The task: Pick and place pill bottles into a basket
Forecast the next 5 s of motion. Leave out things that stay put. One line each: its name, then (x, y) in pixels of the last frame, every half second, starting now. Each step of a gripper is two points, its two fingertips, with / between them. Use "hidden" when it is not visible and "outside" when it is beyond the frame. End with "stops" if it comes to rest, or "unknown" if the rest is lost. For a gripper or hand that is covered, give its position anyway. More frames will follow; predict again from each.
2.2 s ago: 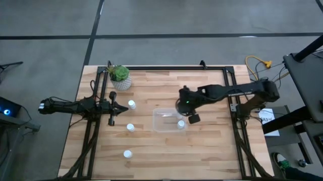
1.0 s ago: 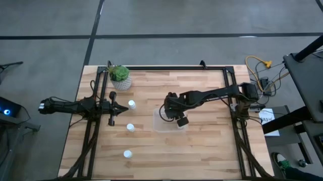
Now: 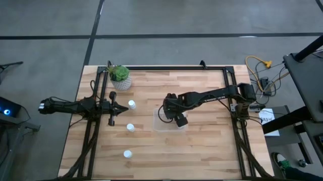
robot's right gripper: (172, 116)/(170, 110) (167, 116)/(165, 110) (165, 126)/(163, 121) (167, 128)/(165, 124) (184, 120)/(183, 117) (197, 112)/(196, 109) (205, 109)/(204, 106) (214, 106)/(214, 104) (213, 108)/(212, 106) (211, 110)/(210, 108) (205, 109)/(205, 107)

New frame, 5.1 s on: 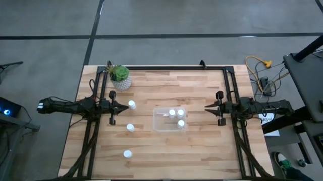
robot's left gripper: (129, 107)/(129, 107) (128, 107)/(128, 107) (125, 109)/(125, 109) (120, 122)/(120, 122) (132, 131)/(132, 131) (150, 135)/(150, 135) (143, 142)/(143, 142) (130, 153)/(130, 153) (128, 157)/(128, 157) stops

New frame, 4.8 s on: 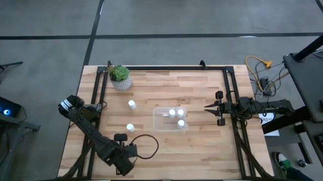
robot's left gripper: (128, 157)/(128, 157) (126, 154)/(126, 157) (125, 151)/(125, 159) (127, 152)/(127, 162) (129, 151)/(129, 160) (129, 151)/(130, 160) (129, 151)/(129, 160) (129, 153)/(129, 158) (135, 149)/(135, 154) (149, 138)/(149, 144) (162, 130)/(161, 136)

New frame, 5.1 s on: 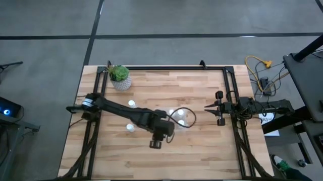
robot's left gripper: (165, 129)/(164, 135) (171, 120)/(171, 125) (172, 121)/(172, 126) (174, 119)/(174, 123) (171, 120)/(171, 125) (171, 121)/(171, 126) (172, 120)/(172, 125) stops

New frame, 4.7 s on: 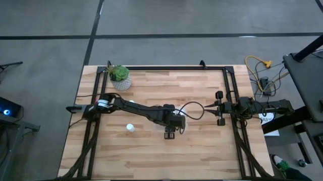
robot's left gripper: (174, 120)/(174, 126) (174, 120)/(174, 126) (174, 119)/(174, 126) (169, 123)/(169, 131) (155, 131)/(153, 138) (141, 128)/(139, 135) (137, 128)/(135, 135) (137, 126)/(135, 134) (134, 124)/(132, 131) (133, 125)/(132, 131) (136, 127)/(135, 132)

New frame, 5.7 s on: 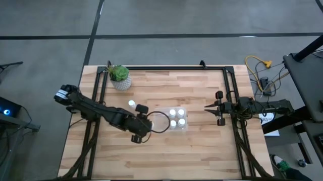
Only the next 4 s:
robot's left gripper: (150, 122)/(149, 127) (157, 117)/(156, 122) (163, 115)/(162, 120) (164, 114)/(163, 118) (165, 114)/(164, 119) (165, 113)/(164, 118) (163, 111)/(163, 117) stops

